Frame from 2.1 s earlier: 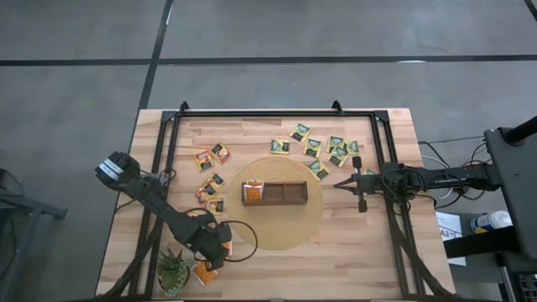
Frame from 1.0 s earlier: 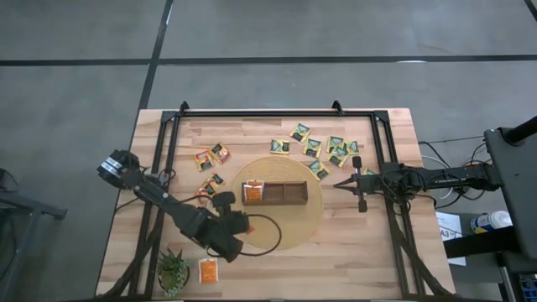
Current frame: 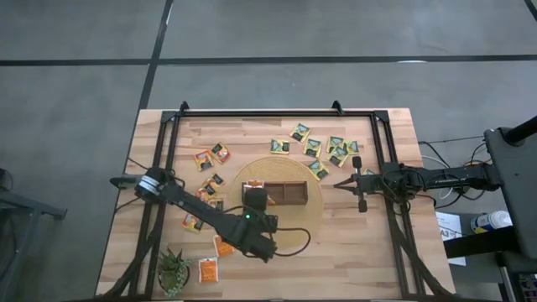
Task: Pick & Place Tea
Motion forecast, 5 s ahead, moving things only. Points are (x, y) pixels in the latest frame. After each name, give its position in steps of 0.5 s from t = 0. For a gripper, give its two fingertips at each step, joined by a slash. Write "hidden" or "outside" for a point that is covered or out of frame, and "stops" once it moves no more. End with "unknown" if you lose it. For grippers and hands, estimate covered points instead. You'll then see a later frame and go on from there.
orange tea packet: (266, 200) (259, 197) hidden hidden hidden hidden hidden (254, 195) (254, 194) hidden hidden
robot's left gripper: (265, 196)/(265, 196) (257, 192)/(257, 192) (253, 187)/(253, 187) (252, 187)/(252, 187) (253, 186)/(253, 186) (253, 186)/(253, 186) (255, 187)/(255, 187) (253, 191)/(253, 191) (254, 188)/(254, 188) (252, 185)/(251, 189) (258, 177)/(258, 182)

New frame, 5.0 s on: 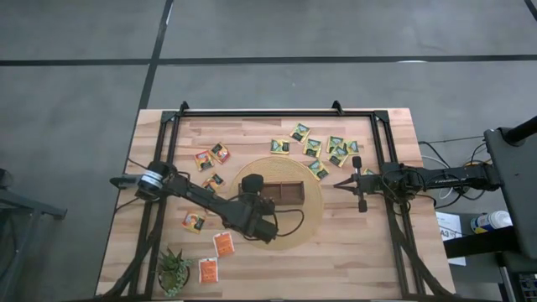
orange tea packet: (208, 270) (208, 270) (208, 270) (208, 270) (208, 270) (208, 270) (208, 271) (208, 272) (209, 272) hidden (254, 195)
robot's left gripper: (258, 177)/(258, 182) (259, 199)/(260, 206) (249, 229)/(251, 237) (260, 264)/(262, 272) (261, 259)/(263, 267) (222, 251)/(225, 257) (208, 260)/(210, 267) (205, 261)/(207, 267) (206, 268)/(206, 268) (236, 236)/(236, 236) (254, 187)/(254, 187)

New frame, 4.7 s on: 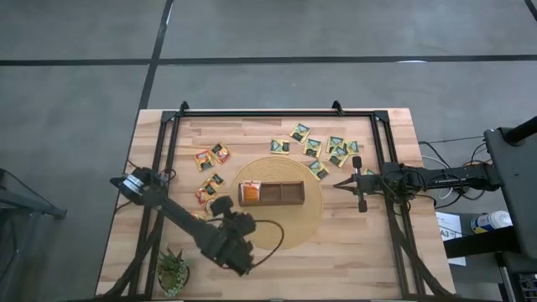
robot's left gripper: (244, 212)/(244, 212) (254, 183)/(254, 183) (249, 184)/(249, 184) (252, 183)/(252, 183) (252, 183)/(252, 183) (251, 181)/(253, 185) (255, 181)/(259, 187) (255, 194)/(256, 195) (256, 194)/(256, 194) (252, 199)/(252, 199) (253, 193)/(253, 193)

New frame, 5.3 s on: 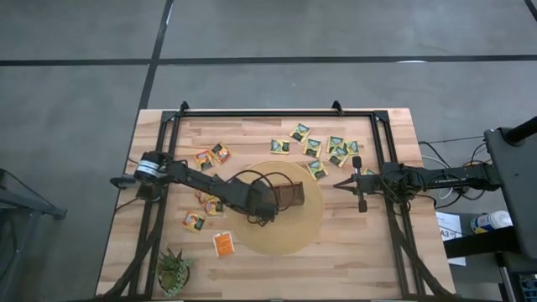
orange tea packet: (223, 244) (223, 244) (223, 244) hidden hidden hidden (227, 237) (251, 210) (253, 196) stops
robot's left gripper: (253, 202)/(253, 202) (259, 198)/(259, 198) (256, 221)/(256, 221) (247, 236)/(247, 242) (229, 239)/(233, 254) (221, 242)/(226, 254) (231, 239)/(231, 240) (253, 210)/(253, 211) (255, 197)/(255, 197) (253, 192)/(255, 199) (257, 196)/(261, 209)

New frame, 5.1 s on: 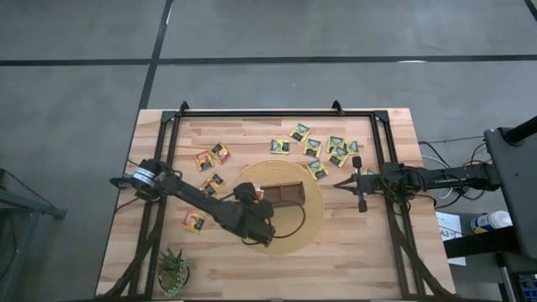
robot's left gripper: (259, 197)/(262, 209) (257, 206)/(257, 206) (255, 202)/(255, 202) (257, 206)/(257, 206) (254, 203)/(254, 203) (251, 207)/(251, 207) (258, 208)/(258, 208) (253, 210)/(253, 210) (257, 207)/(257, 207) (251, 209)/(251, 209) (254, 213)/(254, 213)

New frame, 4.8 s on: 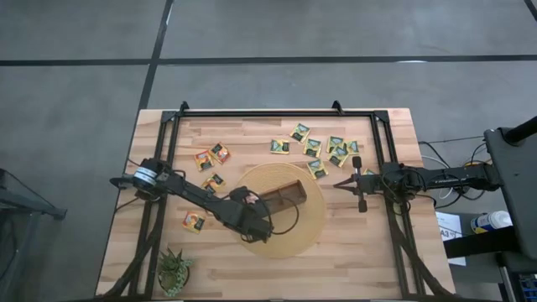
orange tea packet: hidden hidden hidden (251, 203) hidden hidden hidden hidden hidden hidden (248, 192)
robot's left gripper: (253, 213)/(253, 213) (255, 212)/(255, 212) (250, 209)/(250, 209) (243, 217)/(243, 217) (249, 208)/(249, 208) (256, 205)/(256, 205) (253, 197)/(253, 197) (260, 234)/(260, 234) (239, 218)/(239, 218) (240, 209)/(240, 209) (227, 206)/(227, 206)

